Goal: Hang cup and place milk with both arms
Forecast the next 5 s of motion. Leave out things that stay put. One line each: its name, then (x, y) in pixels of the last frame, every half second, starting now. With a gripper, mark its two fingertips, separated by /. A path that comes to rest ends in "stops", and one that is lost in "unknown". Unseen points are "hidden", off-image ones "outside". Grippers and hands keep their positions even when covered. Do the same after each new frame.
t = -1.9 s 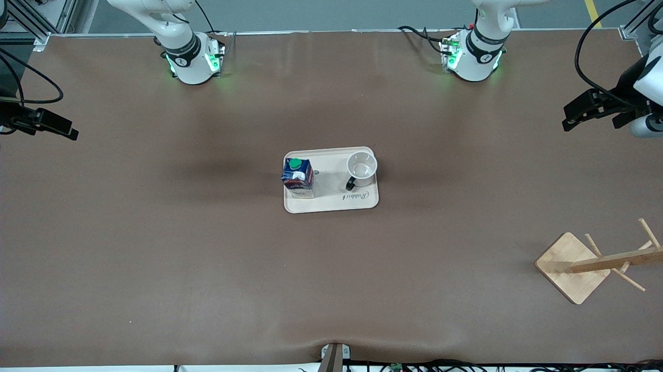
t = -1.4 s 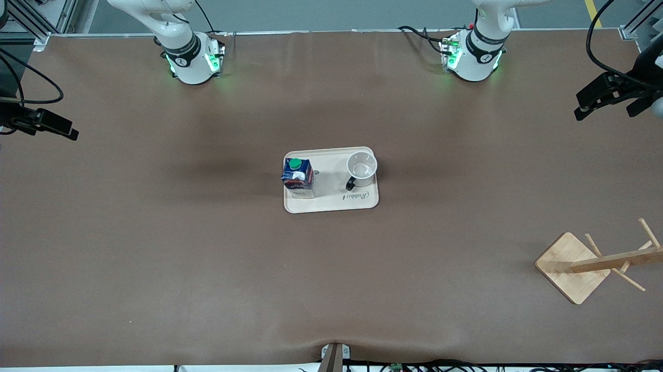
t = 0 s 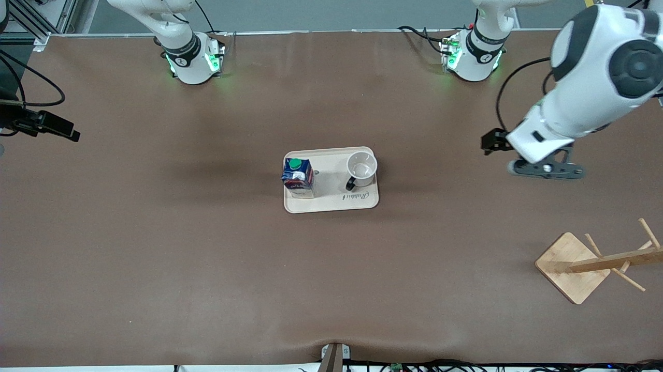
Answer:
white smiley mug: (362, 168) (362, 168) (362, 168) (362, 168) hidden (368, 183) (419, 187) (521, 185) (596, 178) (618, 182) (632, 195)
robot's left gripper: (487, 152)/(525, 155) (434, 150)/(466, 161) (394, 164)/(421, 181) (367, 164)/(389, 182) (365, 172)/(375, 180) (370, 183)/(372, 183) (426, 192)/(428, 193) (551, 193)/(553, 193) (617, 180)/(619, 180) (642, 190)/(644, 190) (654, 205)/(656, 205)
robot's right gripper: (39, 133)/(77, 138) (40, 133)/(78, 138) (41, 134)/(79, 139) (40, 134)/(78, 139) (40, 135)/(78, 139) (40, 135)/(77, 139) (40, 135)/(78, 140) (46, 138)/(83, 142) (86, 156)/(123, 156) (185, 155)/(222, 154) (252, 154)/(286, 154)

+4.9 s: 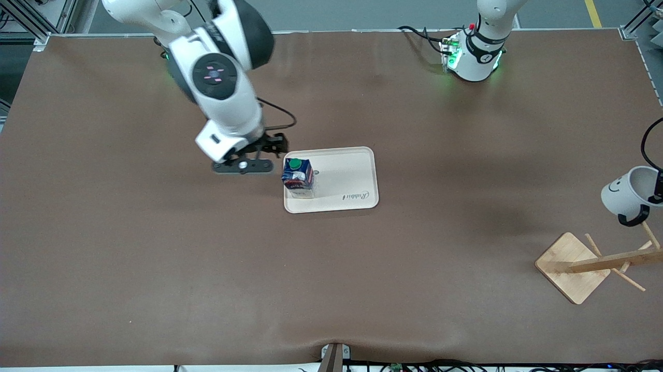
white smiley mug: (631, 193) (639, 209) (642, 216) (621, 238) stops
blue and white milk carton: (298, 177) (298, 177) (298, 177) (298, 177) (252, 179) (198, 181) (155, 182) (153, 173) stops
robot's left gripper: (650, 202)/(652, 203) (662, 218)/outside outside (658, 225)/outside (640, 213)/outside (603, 195)/(643, 201) (588, 179)/(629, 184) (583, 176)/(624, 182) (584, 161)/(630, 161) (560, 157)/(605, 154) (556, 137)/(601, 132)
robot's right gripper: (241, 154)/(276, 154) (269, 161)/(302, 163) (280, 163)/(312, 164) (282, 166)/(310, 168) (264, 163)/(286, 165) (177, 168)/(198, 171) (132, 173)/(150, 174) (129, 166)/(147, 167) (126, 167)/(144, 168) (117, 165)/(148, 167) (115, 172)/(148, 173)

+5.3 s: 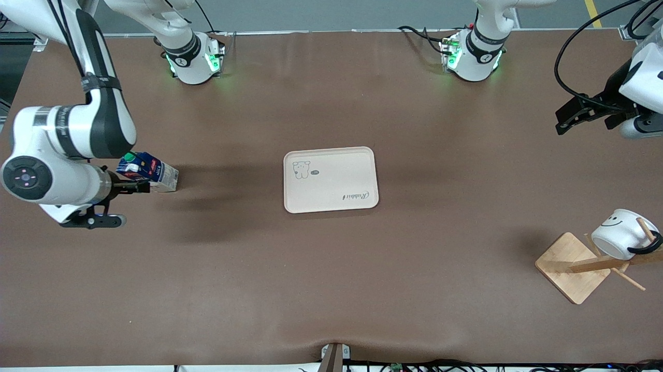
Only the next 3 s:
robot's right gripper: (107, 188)/(143, 188) (93, 172)/(137, 171) (37, 157)/(80, 150) (50, 150)/(90, 142) (52, 143)/(92, 135) (46, 144)/(88, 137) (39, 147)/(82, 140)

